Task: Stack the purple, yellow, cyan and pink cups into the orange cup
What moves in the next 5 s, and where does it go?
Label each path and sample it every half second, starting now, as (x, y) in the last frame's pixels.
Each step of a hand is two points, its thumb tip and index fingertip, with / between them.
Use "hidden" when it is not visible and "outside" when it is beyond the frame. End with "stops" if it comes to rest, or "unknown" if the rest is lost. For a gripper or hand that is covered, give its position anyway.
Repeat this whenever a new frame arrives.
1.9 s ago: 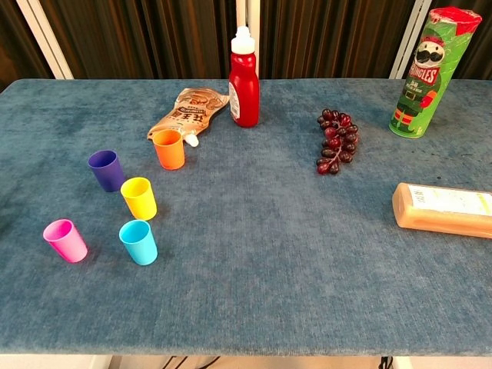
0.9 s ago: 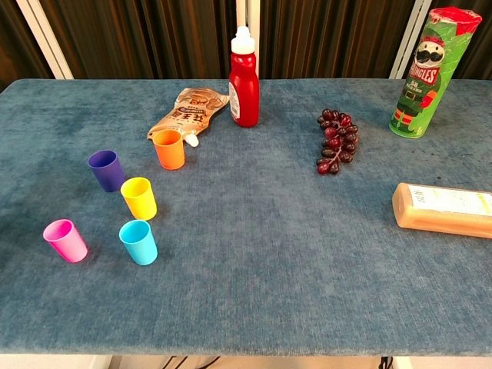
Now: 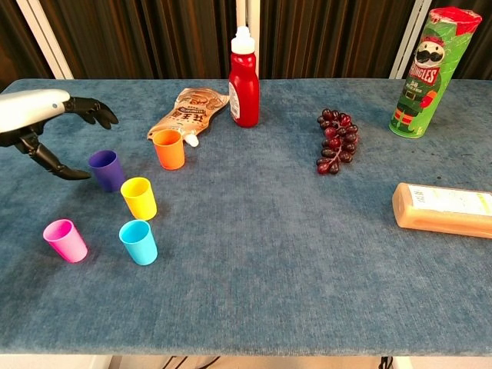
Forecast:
purple cup: (107, 171) (107, 171) (110, 170) (133, 136) (160, 113) (164, 131) (168, 147) stops
five-fingered robot hand: (89, 175)/(93, 123) (103, 178)/(95, 151) (110, 176)/(93, 160) (133, 143)/(114, 128) (162, 118)/(140, 106) (167, 128)/(152, 107) (170, 130)/(164, 96) (144, 164)/(144, 127) (138, 195)/(137, 160) (139, 211)/(131, 180) (142, 200)/(123, 175)

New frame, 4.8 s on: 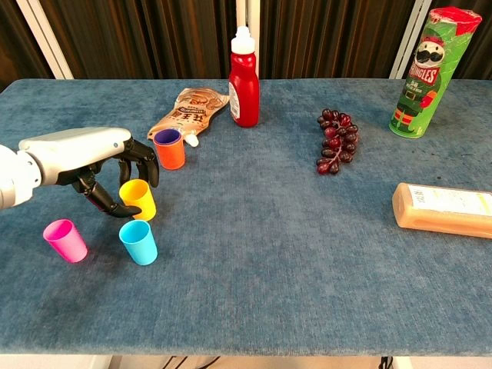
yellow cup: (138, 200) (140, 175) (154, 129) (165, 119) (165, 126) (168, 143) (169, 147) stops
five-fingered robot hand: (141, 211)/(124, 184) (143, 184)/(123, 163) (159, 134)/(136, 116) (169, 123)/(146, 106) (169, 130)/(148, 112) (164, 120)/(155, 94) (110, 128)/(108, 93) (97, 189)/(100, 146) (138, 234)/(140, 188) (138, 250)/(129, 215) (143, 257)/(121, 229)

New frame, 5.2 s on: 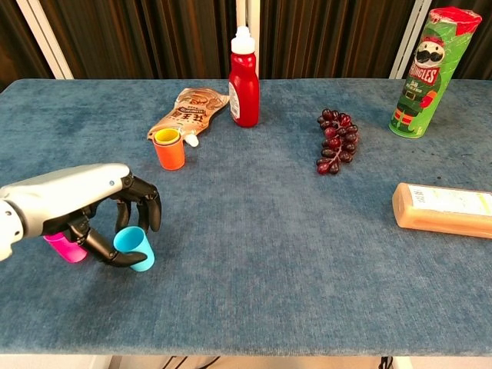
cyan cup: (135, 248) (138, 196) (158, 118) (157, 120) (167, 124) (168, 142) (168, 146) stops
five-fingered robot hand: (146, 257)/(119, 232) (150, 204)/(120, 180) (170, 119)/(143, 98) (169, 118)/(144, 100) (178, 124)/(153, 106) (155, 129)/(145, 95) (32, 196)/(43, 141) (29, 234)/(29, 188) (62, 262)/(42, 231) (72, 257)/(41, 236) (73, 253)/(31, 235)

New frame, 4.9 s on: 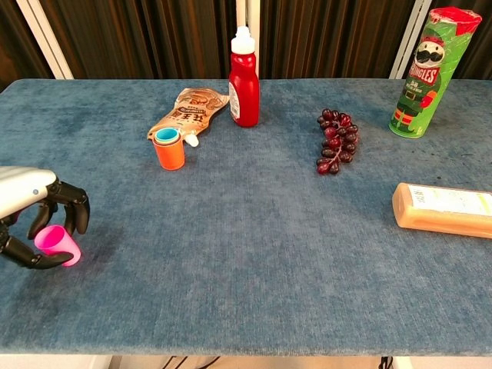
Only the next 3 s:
pink cup: (58, 245) (61, 231) (91, 145) (144, 98) (156, 113) (164, 120) (165, 125)
five-fingered robot hand: (73, 256)/(31, 238) (75, 241)/(32, 223) (105, 151)/(67, 128) (158, 98)/(132, 80) (169, 114)/(145, 95) (177, 122)/(153, 101) (178, 128)/(155, 107)

